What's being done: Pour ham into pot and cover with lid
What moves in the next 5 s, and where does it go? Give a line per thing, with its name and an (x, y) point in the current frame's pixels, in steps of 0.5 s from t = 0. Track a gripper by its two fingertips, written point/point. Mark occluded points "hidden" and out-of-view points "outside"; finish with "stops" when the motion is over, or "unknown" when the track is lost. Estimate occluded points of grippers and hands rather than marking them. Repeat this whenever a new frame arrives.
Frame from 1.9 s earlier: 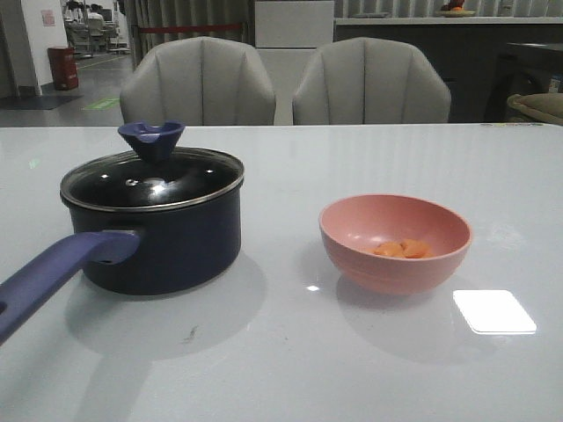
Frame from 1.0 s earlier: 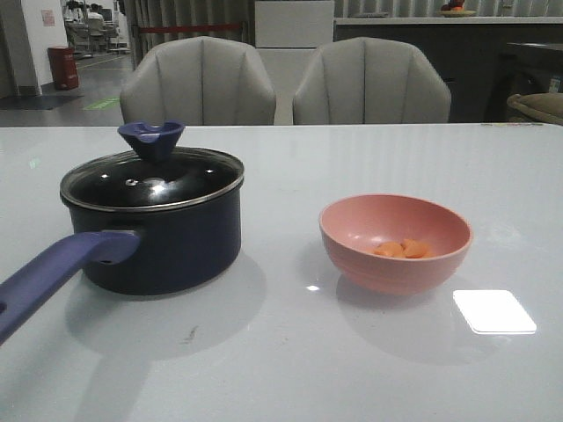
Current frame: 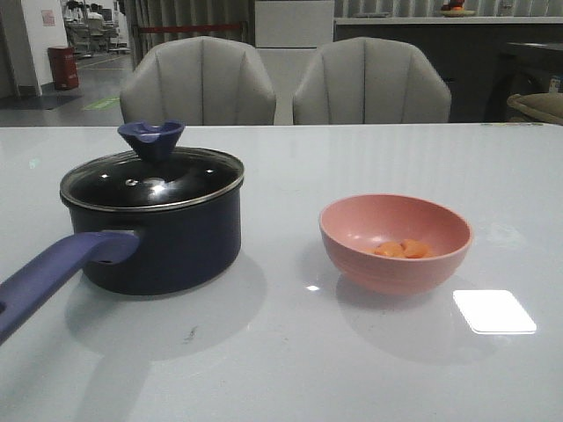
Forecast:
glass lid with blue knob: (152, 174) (152, 174) (152, 174) (152, 174) (152, 174) (152, 175) (133, 149) (53, 108) (0, 174) (0, 245) (0, 246)
robot's left gripper: outside outside outside (144, 63)/(205, 58) (183, 102)/(241, 102) (189, 143)/(245, 144) (196, 140)/(238, 140) (40, 57)/(90, 58) outside outside outside/(16, 139)

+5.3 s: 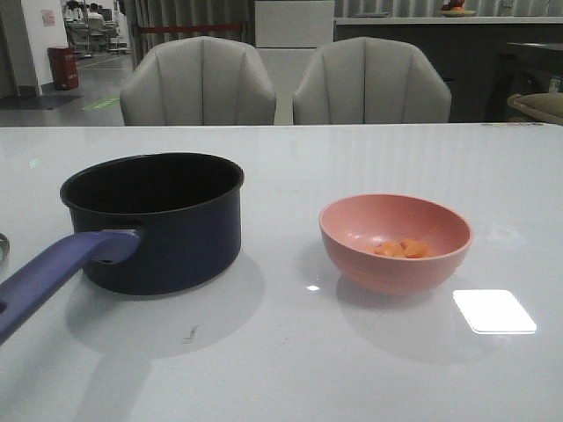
pink bowl: (396, 244) (396, 244) (396, 244) (396, 244) (396, 244) (396, 244) (397, 244) (319, 168) (217, 70) (160, 28) (144, 61)
orange ham slices: (402, 252) (402, 252) (402, 252) (402, 252) (402, 252) (402, 252) (402, 252) (328, 180) (232, 87) (162, 61) (155, 125)
robot's right gripper: outside outside outside outside outside (510, 145)/outside (437, 223)/(487, 228) (423, 172)/(441, 175) (264, 56)/(280, 58) (213, 11)/(229, 12) (179, 21)/(194, 12)

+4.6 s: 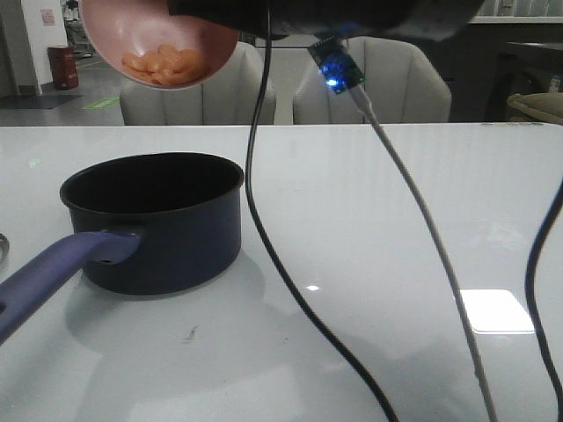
pink bowl: (159, 25) (141, 68) (128, 86) (142, 49) (242, 61) (384, 163) (406, 244) stops
orange ham slices: (165, 66) (153, 135) (145, 184) hidden hidden hidden hidden hidden hidden hidden hidden
robot's right gripper: (211, 6)/(227, 5) (175, 34)/(189, 22) (147, 46)/(153, 26) (188, 12)/(205, 13) (308, 37)/(324, 38) (441, 164)/(459, 165) (434, 227)/(473, 228) (442, 103)/(492, 100) outside outside outside

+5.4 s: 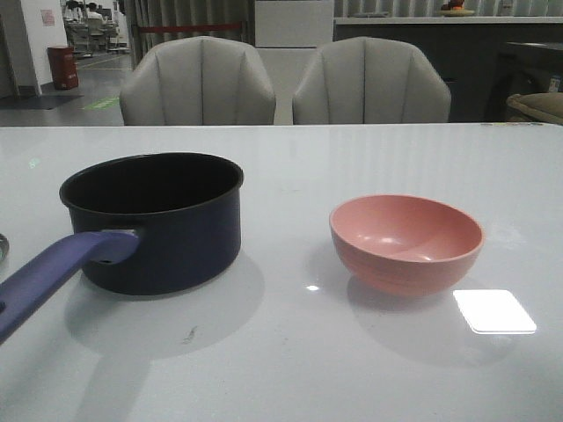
glass lid with blue knob: (0, 246) (0, 246) (0, 246) (0, 246) (0, 246) (0, 246) (0, 225) (38, 132) (84, 129) (130, 152) (141, 163)
robot's left gripper: outside outside outside outside outside outside/(1, 240) outside/(3, 221) (52, 94)/(94, 91) (179, 110)/(217, 109) (178, 121)/(215, 122) (186, 134)/(223, 135)

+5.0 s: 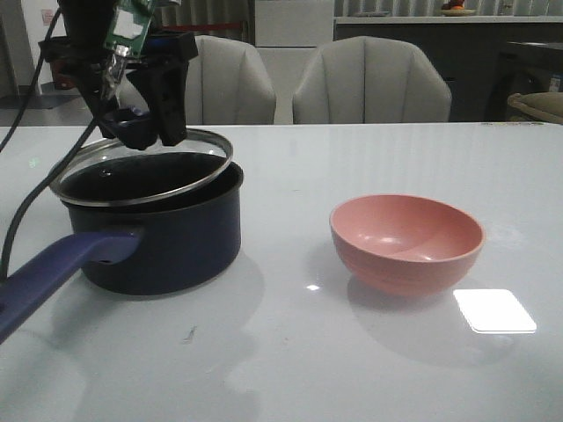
glass lid with blue knob: (141, 164) (143, 171) (154, 175) stops
robot's left gripper: (186, 134)/(223, 135) (193, 141)/(230, 141) (210, 146)/(247, 146) (205, 146)/(241, 148) (196, 147)/(243, 152) (195, 68)/(248, 67) outside outside outside outside outside

